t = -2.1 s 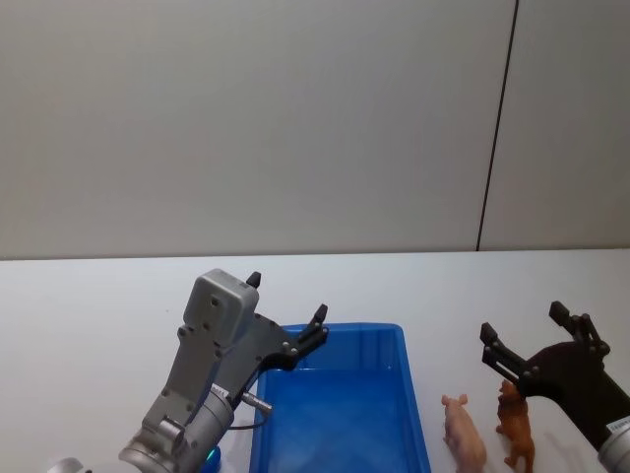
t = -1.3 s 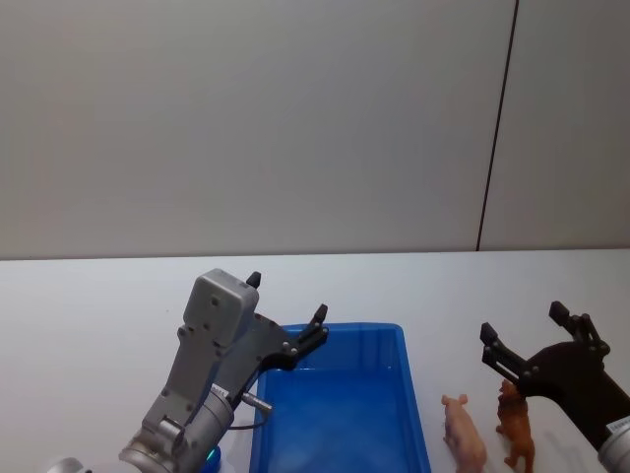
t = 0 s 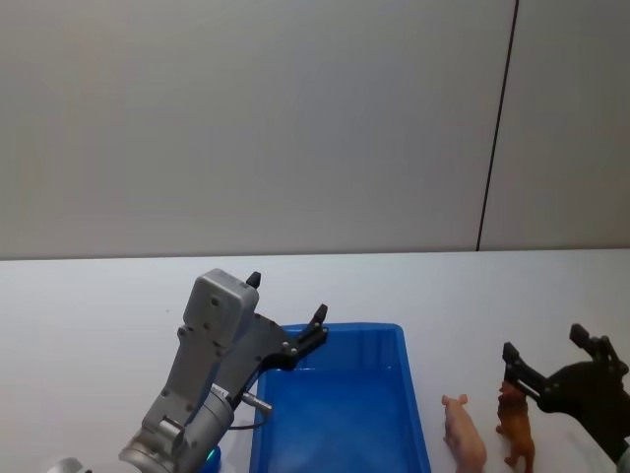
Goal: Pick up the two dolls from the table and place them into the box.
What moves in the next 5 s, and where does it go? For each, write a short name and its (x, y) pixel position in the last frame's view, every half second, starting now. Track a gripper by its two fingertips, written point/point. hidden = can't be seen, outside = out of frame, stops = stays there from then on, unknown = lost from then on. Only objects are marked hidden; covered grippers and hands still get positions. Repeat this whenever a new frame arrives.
brown toy lion: (516, 427) (516, 427) (516, 427) (516, 427) (517, 423) (511, 406) (495, 369) (433, 362) (358, 407) (311, 410) (311, 409)
robot's right gripper: (506, 349)/(570, 330) (506, 389)/(567, 371) (502, 425)/(564, 407) (501, 438)/(559, 420) (500, 435)/(532, 425) (501, 421)/(522, 414) (487, 378)/(508, 371) (420, 365)/(440, 355) (351, 372)/(379, 356) (335, 375)/(385, 344) (374, 367)/(429, 338)

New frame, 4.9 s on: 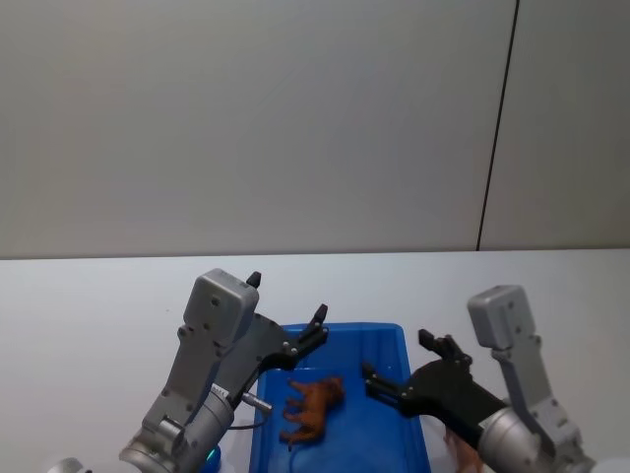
pink toy pig: (464, 437) (464, 437) (464, 437) (464, 437) (464, 437) (470, 426) (473, 399) (443, 360) (390, 371) (342, 438) (323, 464)
robot's right gripper: (364, 367)/(419, 337) (416, 382)/(475, 354) (440, 411)/(498, 384) (441, 437)/(498, 411) (435, 448)/(482, 426) (451, 443)/(473, 433) (462, 410)/(485, 401) (431, 367)/(454, 356) (371, 355)/(398, 341) (355, 356)/(406, 330) (407, 352)/(466, 329)

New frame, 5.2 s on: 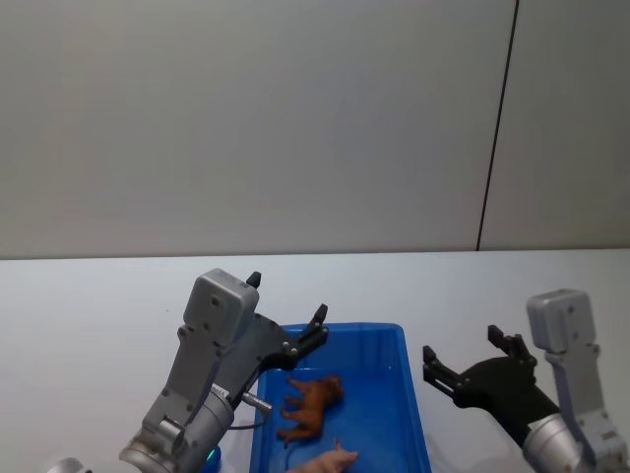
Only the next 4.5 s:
blue rounded toy: (199, 454) (199, 454) (199, 454) (199, 454) (199, 454) (199, 454) (197, 447) (193, 435) (218, 382) (280, 396)
robot's left gripper: (256, 277)/(319, 309) (246, 286)/(309, 317) (208, 323)/(271, 349) (176, 370)/(238, 392) (158, 397)/(219, 417) (165, 412)/(218, 430) (176, 427)/(202, 435) (186, 412)/(201, 417) (211, 363)/(222, 368) (264, 318)/(282, 329)
robot's right gripper: (426, 353)/(487, 332) (448, 354)/(511, 335) (455, 355)/(518, 337) stops

